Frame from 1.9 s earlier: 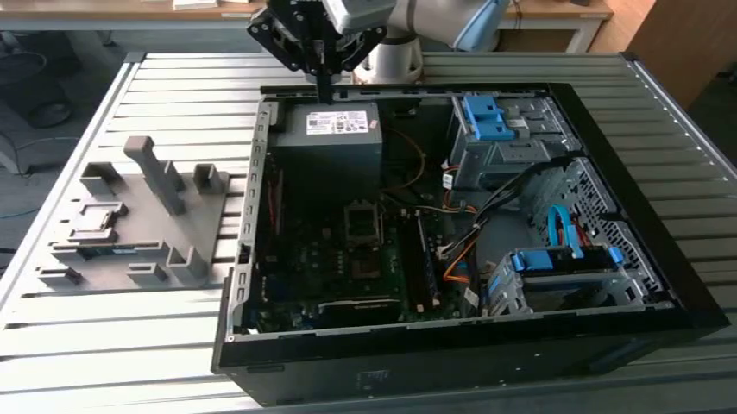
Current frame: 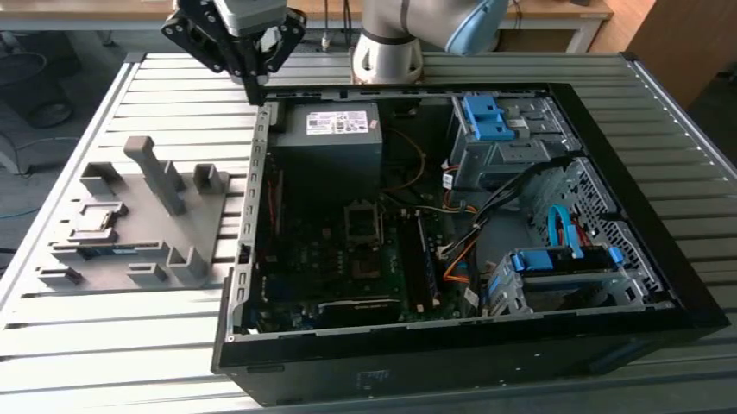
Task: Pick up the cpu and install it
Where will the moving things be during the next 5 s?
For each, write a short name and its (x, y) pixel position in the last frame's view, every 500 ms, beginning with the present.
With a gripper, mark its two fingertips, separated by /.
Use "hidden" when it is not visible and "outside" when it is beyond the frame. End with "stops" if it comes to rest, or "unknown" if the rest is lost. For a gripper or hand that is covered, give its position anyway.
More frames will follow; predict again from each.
gripper: (259, 105)/(259, 105) (248, 105)/(248, 105) (236, 106)/(236, 106) (221, 106)/(221, 106) (209, 107)/(209, 107) (195, 107)/(195, 107) (181, 108)/(180, 108) (170, 108)/(170, 108) (160, 109)/(159, 109) (147, 110)/(147, 110) (136, 110)/(136, 110)

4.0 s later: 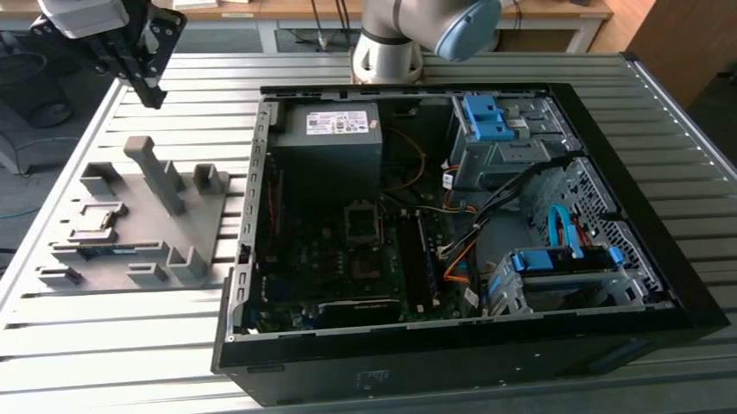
gripper: (160, 109)/(159, 109) (147, 110)/(147, 110) (136, 110)/(136, 110) (125, 111)/(124, 111) (113, 112)/(112, 112) (105, 114)/(104, 114) (89, 116)/(89, 116) (70, 119)/(70, 119) (50, 120)/(50, 120) (30, 122)/(30, 122) (15, 123)/(15, 123)

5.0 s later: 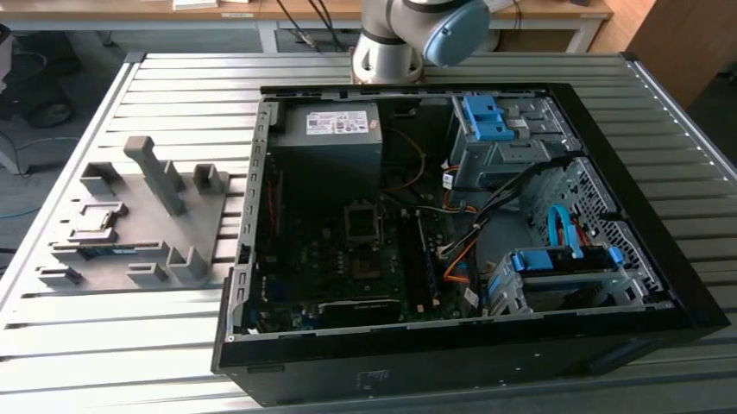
gripper: (15, 123)/(15, 123) (5, 123)/(5, 123) (5, 123)/(5, 123) (5, 124)/(4, 124) (8, 128)/(8, 128) (14, 134)/(13, 134) (16, 137)/(16, 137) (18, 140)/(18, 140) (20, 143)/(20, 143) (23, 145)/(23, 145) (26, 148)/(25, 148)

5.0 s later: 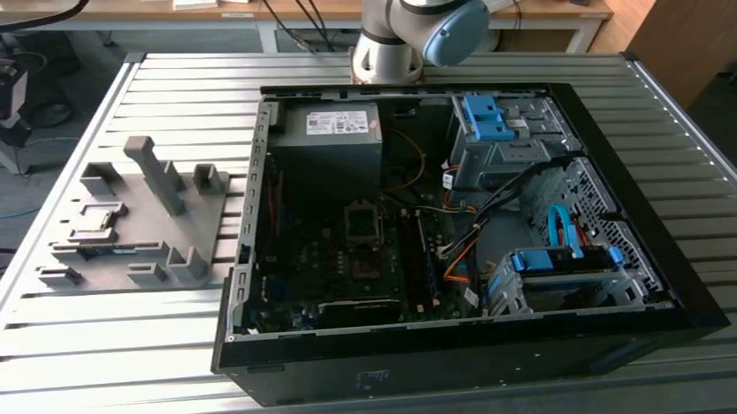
gripper: (26, 148)/(25, 148) (28, 151)/(28, 151) (31, 153)/(30, 153) (33, 156)/(33, 156) (36, 159)/(36, 159) (38, 161)/(38, 161) (40, 163)/(40, 163) (43, 166)/(42, 166) (46, 169)/(46, 169) (50, 173)/(50, 173) (55, 178)/(54, 178)

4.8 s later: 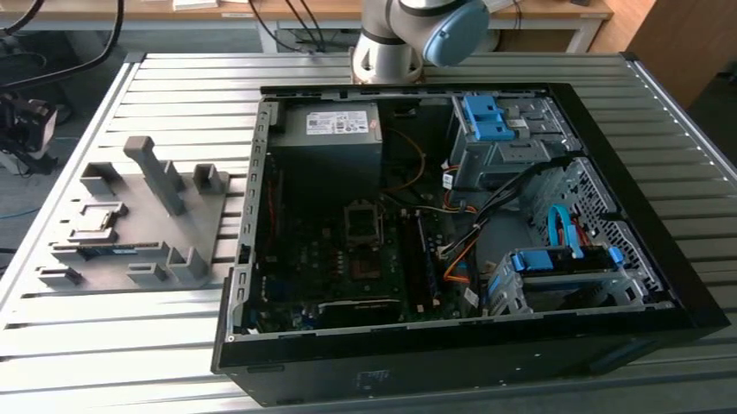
gripper: (53, 176)/(52, 176) (57, 181)/(57, 181) (62, 185)/(62, 185) (66, 189)/(66, 189) (70, 193)/(70, 193) (73, 197)/(73, 197) (76, 200)/(76, 200) (81, 204)/(81, 204) (91, 206)/(91, 206) stops

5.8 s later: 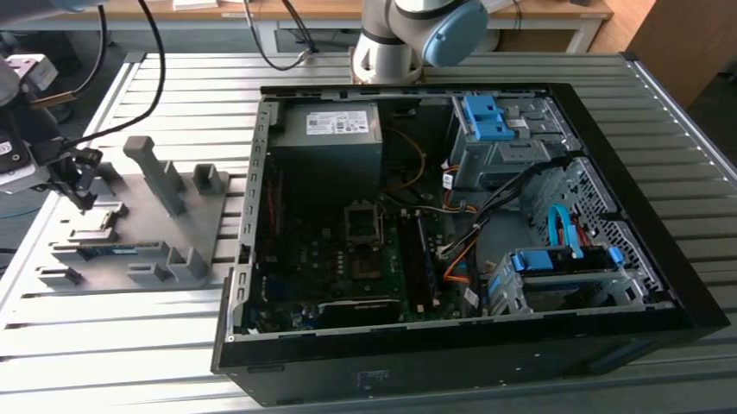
gripper: (94, 210)/(93, 210) (93, 210)/(93, 210) (93, 210)/(93, 210) (93, 210)/(93, 210) (99, 210)/(88, 211) (106, 209)/(79, 211) (108, 209)/(77, 210) (108, 210)/(77, 211) (110, 211)/(79, 213) stops

